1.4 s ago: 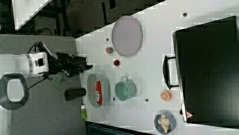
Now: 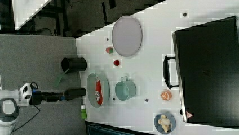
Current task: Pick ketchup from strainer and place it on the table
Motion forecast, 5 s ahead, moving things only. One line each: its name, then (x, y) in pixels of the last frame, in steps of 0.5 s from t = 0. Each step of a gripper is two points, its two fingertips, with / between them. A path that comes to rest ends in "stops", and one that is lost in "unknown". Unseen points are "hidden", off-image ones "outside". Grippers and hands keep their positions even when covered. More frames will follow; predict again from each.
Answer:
red ketchup bottle: (98, 92) (98, 92) (98, 92) (98, 92) (98, 91) (96, 90) (82, 91) (80, 86) (96, 76) (112, 66) (125, 62)
black robot gripper: (66, 98)/(64, 97) (81, 97)/(78, 97) (94, 97)/(90, 98) (99, 97)/(95, 97) (101, 96)/(98, 97) (101, 95)/(97, 95) (87, 95)/(83, 96) (85, 92)/(80, 92) (100, 84)/(94, 81) (114, 76)/(108, 69) (126, 72)/(120, 65)

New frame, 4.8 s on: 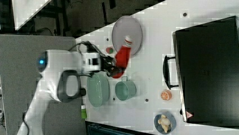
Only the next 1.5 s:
red ketchup bottle: (122, 59) (129, 66) (137, 72) (144, 78)
black robot gripper: (123, 70)/(117, 63) (129, 75)/(124, 68) (135, 80)/(130, 74) (141, 84)/(137, 80)

